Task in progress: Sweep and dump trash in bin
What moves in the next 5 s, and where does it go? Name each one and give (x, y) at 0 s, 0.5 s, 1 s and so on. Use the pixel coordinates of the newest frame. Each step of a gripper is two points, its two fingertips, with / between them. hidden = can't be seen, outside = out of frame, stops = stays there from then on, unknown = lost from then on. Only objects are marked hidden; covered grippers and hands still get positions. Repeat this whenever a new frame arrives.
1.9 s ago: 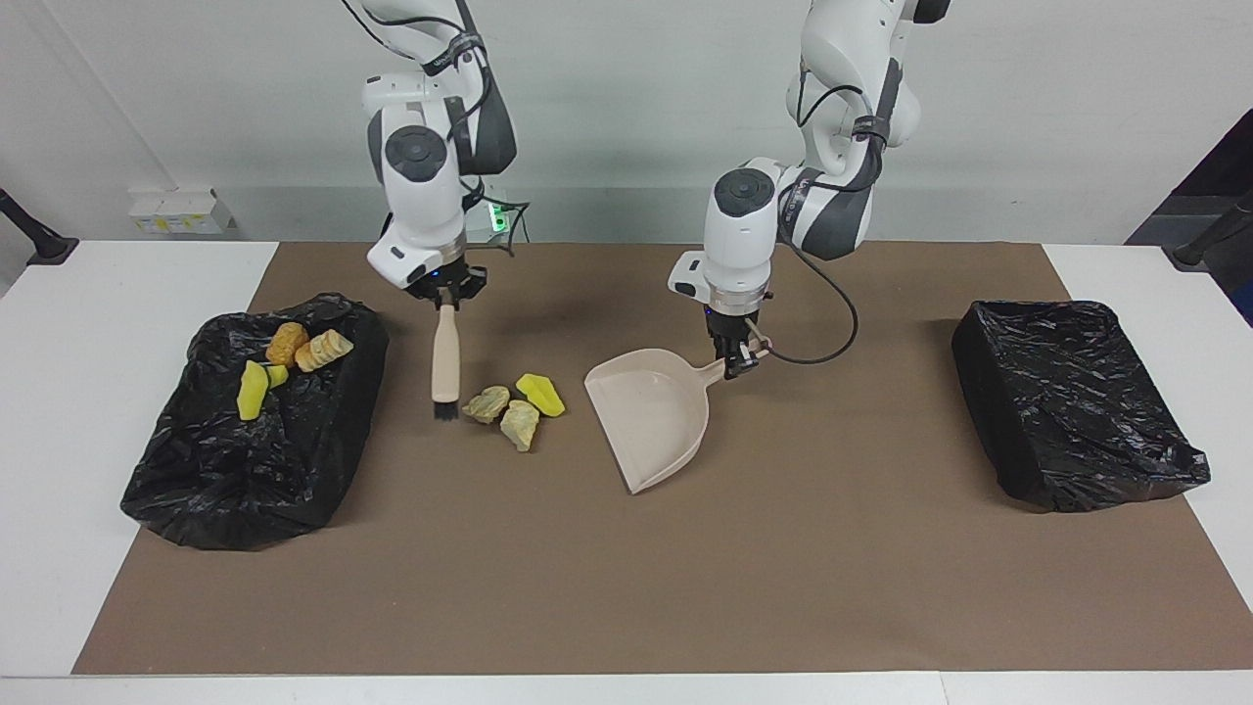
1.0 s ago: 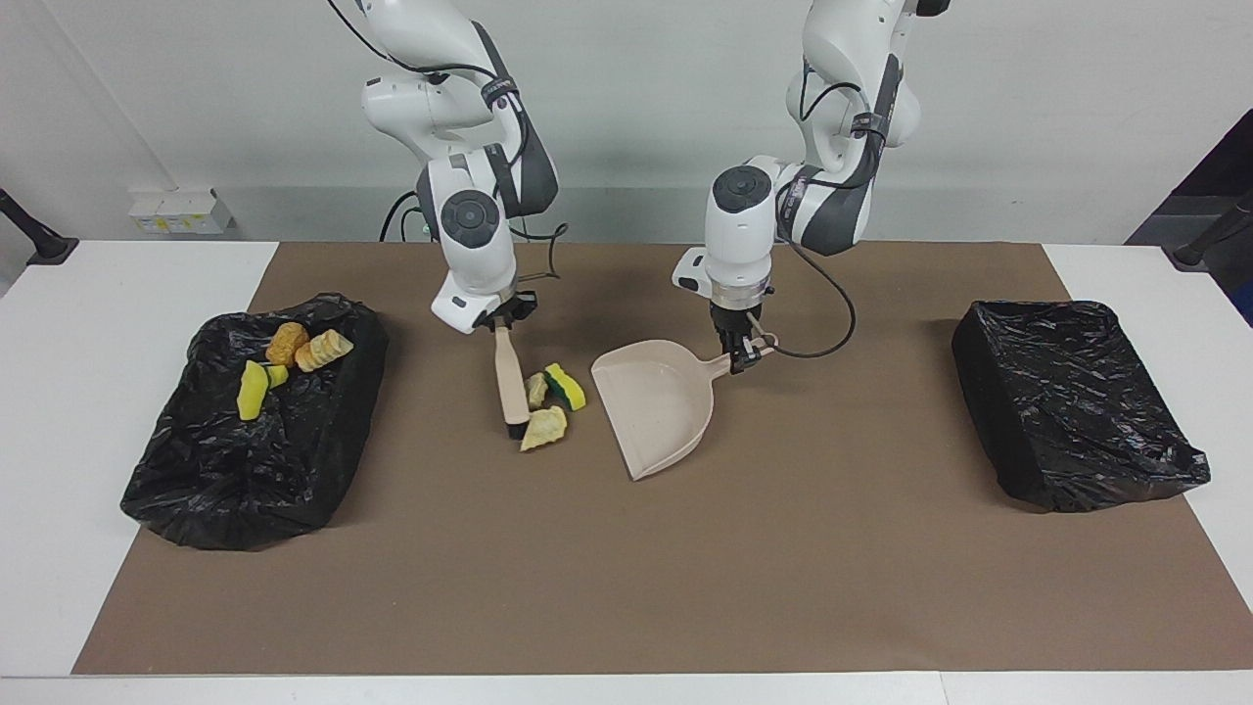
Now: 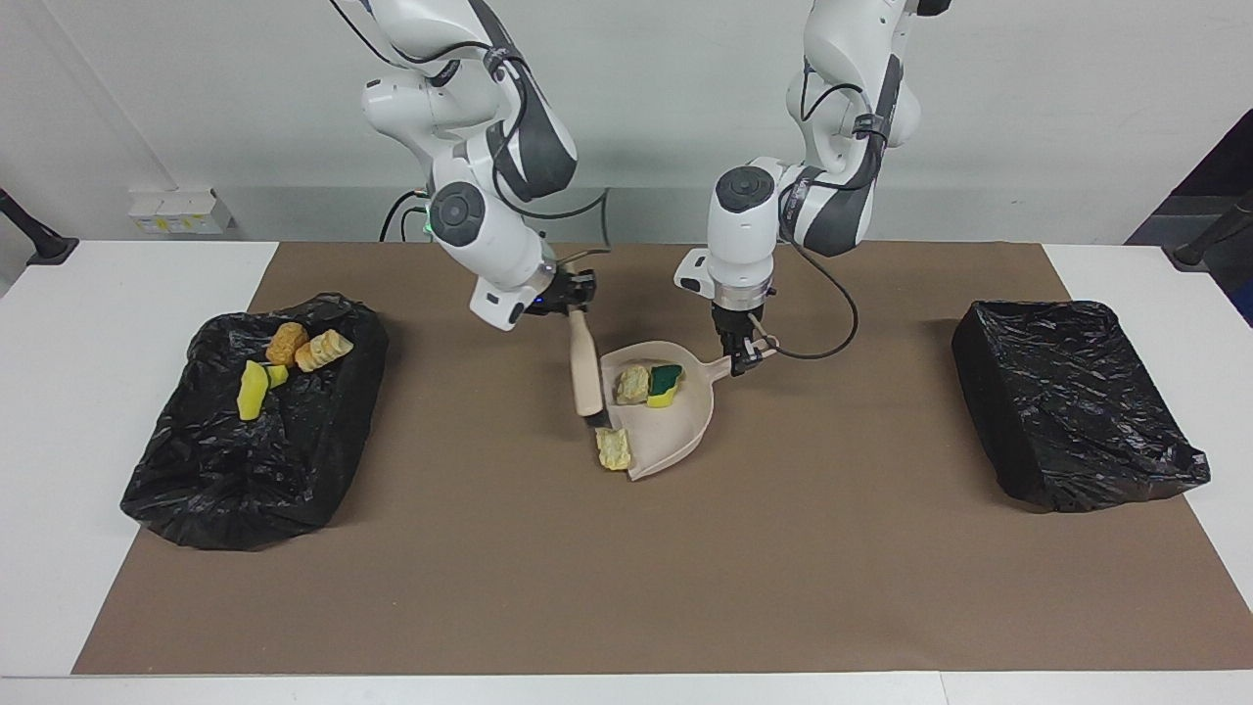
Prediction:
beige hand brush: (585, 366) (581, 406) (585, 418) (603, 383) (558, 317) (634, 285) stops
beige dustpan: (658, 401) (660, 404) (664, 406) (671, 409) (707, 413) (856, 389) (1014, 387) (1138, 375) (1188, 366) (1208, 359) (1202, 365)
yellow and green sponge piece: (664, 384) (665, 386) (667, 388) (671, 390) (715, 398) (858, 373) (998, 364) (1119, 353) (1163, 343) (1137, 352) (1087, 354)
small pale yellow scrap: (630, 384) (633, 387) (635, 390) (640, 390) (679, 394) (819, 363) (958, 366) (1074, 360) (1110, 352) (1050, 388) (1026, 400)
large pale yellow scrap: (613, 448) (616, 448) (627, 443) (651, 429) (683, 433) (823, 401) (989, 403) (1121, 396) (1155, 384) (1118, 396) (1104, 396)
robot's left gripper: (729, 361)/(737, 374) (731, 362)/(739, 375) (735, 363)/(743, 377) (737, 364)/(745, 378) (786, 378)/(793, 392) (947, 357)/(955, 373) (1091, 328)/(1111, 340) (1228, 292)/outside outside outside outside
robot's right gripper: (569, 313)/(582, 309) (502, 358)/(516, 354) (571, 362)/(585, 358) (578, 323)/(592, 320) (560, 254)/(575, 255) (629, 236)/(643, 236) (627, 250)/(639, 250) (624, 250)/(636, 250) (625, 254)/(637, 254) (616, 254)/(645, 253) (606, 271)/(654, 269)

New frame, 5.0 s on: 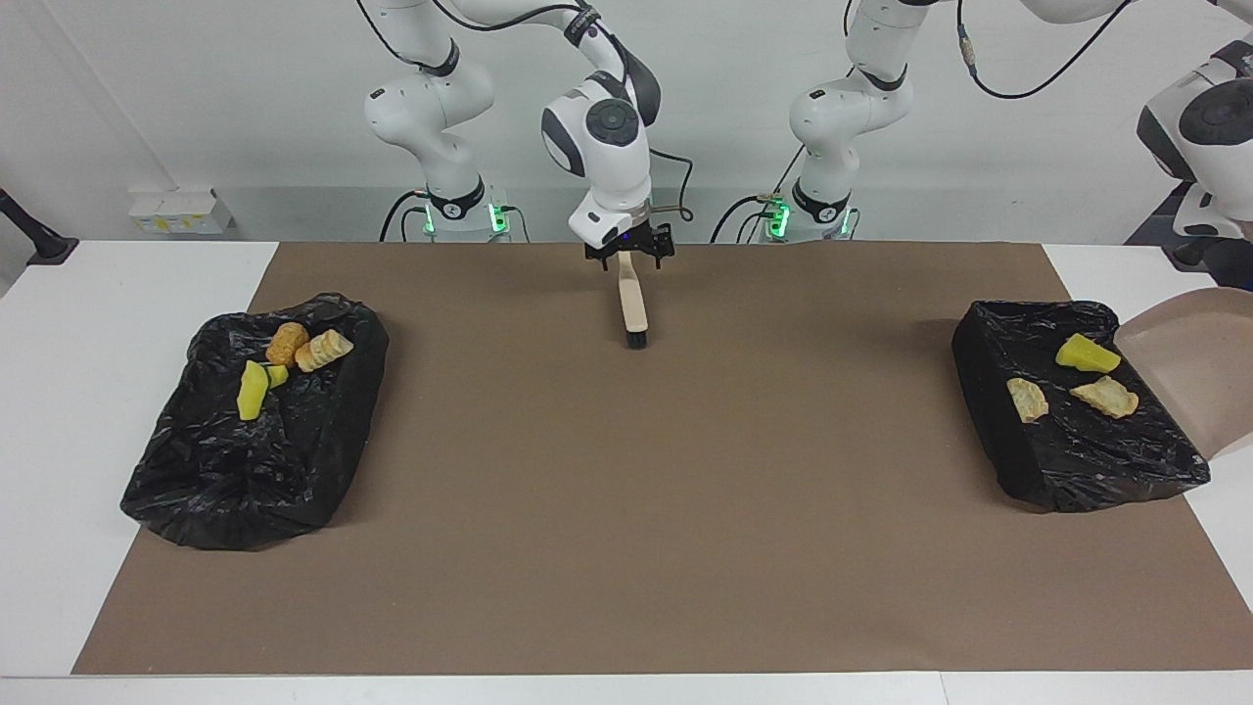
beige dustpan: (1208, 364) (1121, 370) (965, 412) (853, 426) (736, 447) (672, 457) (644, 466) stops
robot's left gripper: outside (1223, 293)/(1241, 308) (1039, 336)/(1058, 349) (869, 343)/(890, 350) (740, 360)/(760, 363) (659, 376)/(678, 377) (629, 391)/(647, 391) (627, 396)/(657, 397) (686, 370)/(746, 374) (848, 322)/(917, 330) (951, 260)/(1025, 273)
robot's right gripper: (608, 268)/(656, 266) (543, 300)/(598, 302) (437, 300)/(496, 308) (358, 273)/(418, 287) (271, 226)/(334, 240) (248, 218)/(312, 231) (306, 211)/(370, 223) (291, 216)/(359, 223) (276, 221)/(344, 228) (259, 209)/(329, 214) (264, 210)/(335, 214)

